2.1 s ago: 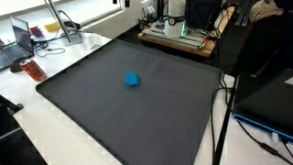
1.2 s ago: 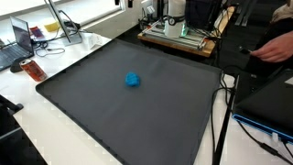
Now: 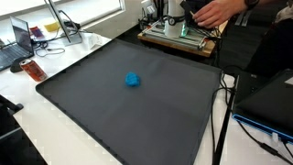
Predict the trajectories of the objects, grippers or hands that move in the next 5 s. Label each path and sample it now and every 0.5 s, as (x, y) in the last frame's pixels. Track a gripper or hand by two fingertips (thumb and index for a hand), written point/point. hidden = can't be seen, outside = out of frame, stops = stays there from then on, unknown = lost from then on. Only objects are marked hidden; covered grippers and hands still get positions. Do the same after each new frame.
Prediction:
wooden stick with black block handle: (187, 8) (179, 4) (176, 2) (174, 1) (173, 0) hidden hidden (148, 7) (148, 7) (148, 7) (145, 21)
hand on the left: (195, 15)/(193, 17) (186, 10)/(184, 12) (192, 14)/(189, 17) (201, 20)/(197, 25) (220, 34)/(216, 36) outside outside outside outside outside outside
gripper: (157, 7)/outside (164, 6)/outside (169, 3)/outside outside outside (164, 5)/(167, 5) (155, 17)/(158, 17) (154, 18)/(157, 18) (154, 18)/(157, 18) (154, 18)/(157, 18) (152, 24)/(154, 24)

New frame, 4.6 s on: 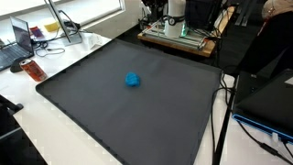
wooden stick with black block handle: (148, 7) (144, 24) (139, 40) (134, 53) (130, 66) (131, 79) (132, 86) (127, 86) (122, 86) (116, 83) (108, 76)
gripper: (155, 18)/(157, 18) (148, 26)/(151, 27) (137, 38)/(139, 40) (133, 51)/(135, 54) (126, 64)/(127, 67) (125, 73)/(126, 75) (127, 77)/(128, 79) (126, 81)/(127, 83) (120, 78)/(121, 80) (114, 77)/(115, 79) (108, 76)/(110, 78)

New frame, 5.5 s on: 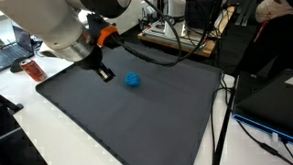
wooden stick with black block handle: (109, 77) (106, 75) (110, 76) (111, 75) (110, 74) (111, 73) (113, 67) (113, 62) (114, 58) (114, 57) (109, 59)
gripper: (108, 76)/(110, 78) (105, 75)/(106, 76) (110, 75)/(111, 76) (110, 78)/(111, 79) (109, 77)/(110, 78) (111, 73)/(111, 74) (114, 66)/(115, 66) (113, 62)/(114, 62) (115, 59)/(116, 58) (116, 59)/(116, 57) (110, 60)/(110, 59)

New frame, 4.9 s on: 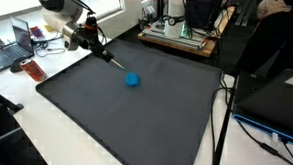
wooden stick with black block handle: (110, 58) (102, 66) (101, 68) (108, 63) (118, 55) (129, 52) (128, 53) (126, 54) (122, 55) (124, 52) (127, 51)
gripper: (112, 60)/(112, 59) (102, 67)/(102, 67) (102, 70)/(102, 70) (108, 64)/(109, 64) (117, 55)/(118, 55) (128, 52)/(129, 53) (128, 53)/(129, 53) (124, 54)/(124, 55) (122, 55)/(123, 56) (120, 53)/(120, 54) (132, 45)/(133, 47)

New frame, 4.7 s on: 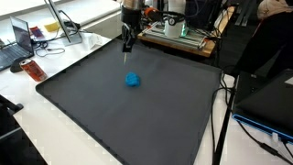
wooden stick with black block handle: (127, 51) (128, 52) (129, 53) (130, 54) (129, 61) (125, 64) (126, 66) (126, 67) (126, 67) (125, 60) (123, 57)
gripper: (126, 50)/(127, 52) (134, 43)/(135, 44) (132, 45)/(133, 46) (129, 54)/(130, 55) (128, 61)/(129, 62) (124, 64)/(125, 65) (124, 65)/(125, 67) (125, 67)/(126, 69) (125, 66)/(126, 68) (124, 60)/(125, 61) (122, 57)/(123, 58)

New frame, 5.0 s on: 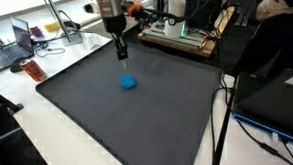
wooden stick with black block handle: (123, 57) (115, 55) (108, 56) (104, 62) (101, 66) (98, 70) (96, 73) (95, 76) (94, 78) (98, 74) (104, 69)
white VR controller: hidden hidden (273, 9) (259, 17) (251, 17) (243, 18) (241, 14) (242, 8) (243, 1) hidden hidden
hand on the right: outside outside (271, 6)/(262, 15) (261, 12)/(251, 20) (253, 12)/(246, 22) (245, 12)/(240, 24) outside outside outside outside outside
gripper: (122, 57)/(123, 58) (113, 54)/(114, 55) (107, 55)/(107, 56) (104, 61)/(104, 63) (99, 65)/(99, 67) (98, 71)/(98, 72) (96, 72)/(96, 73) (95, 75)/(94, 75) (95, 78)/(95, 78) (98, 75)/(98, 76) (105, 69)/(105, 69)

